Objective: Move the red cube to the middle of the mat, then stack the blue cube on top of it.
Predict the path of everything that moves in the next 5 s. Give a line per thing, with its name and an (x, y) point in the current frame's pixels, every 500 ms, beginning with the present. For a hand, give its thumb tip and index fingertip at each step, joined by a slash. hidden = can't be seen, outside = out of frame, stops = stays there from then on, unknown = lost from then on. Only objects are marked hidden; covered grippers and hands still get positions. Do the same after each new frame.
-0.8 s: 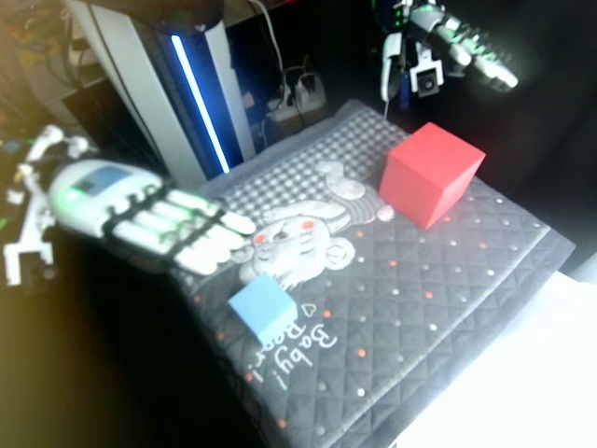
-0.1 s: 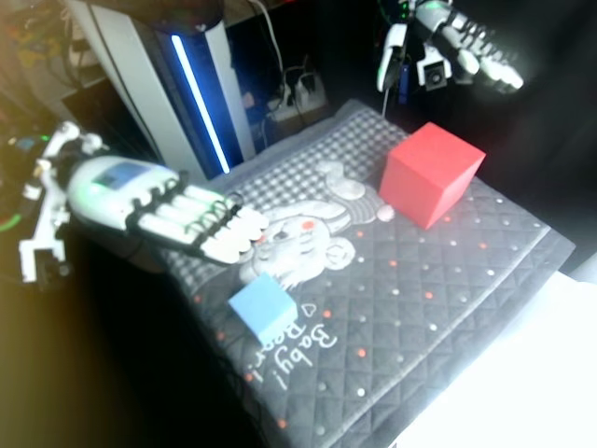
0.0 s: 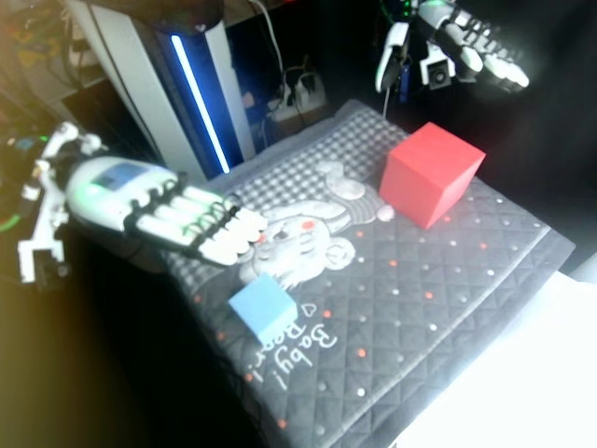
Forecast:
red cube: (431, 174) (431, 174) (426, 170) (396, 180) (357, 202) (346, 204) (335, 206) stops
light blue cube: (264, 308) (264, 308) (264, 308) (264, 308) (264, 308) (264, 308) (264, 308) (264, 300) (273, 254) (301, 190) (322, 170)
left robot hand: (160, 268) (163, 268) (166, 269) (168, 269) (174, 274) (191, 286) (207, 298) (232, 290) (246, 246) (273, 186) (294, 170)
right robot hand: (379, 89)/(479, 69) (386, 128)/(472, 142) (385, 146)/(457, 182) (359, 146)/(412, 194) (338, 148)/(388, 206) (352, 127)/(438, 165) (366, 106)/(489, 125) (369, 96)/(500, 105) (377, 99)/(506, 101) (383, 94)/(512, 97) (391, 95)/(516, 96)

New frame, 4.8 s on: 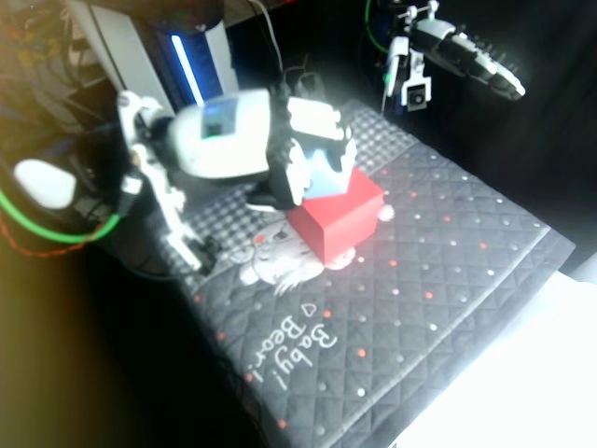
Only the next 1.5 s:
right robot hand: (388, 94)/(515, 97) (395, 97)/(518, 94) (401, 99)/(522, 90) (407, 101)/(524, 88)

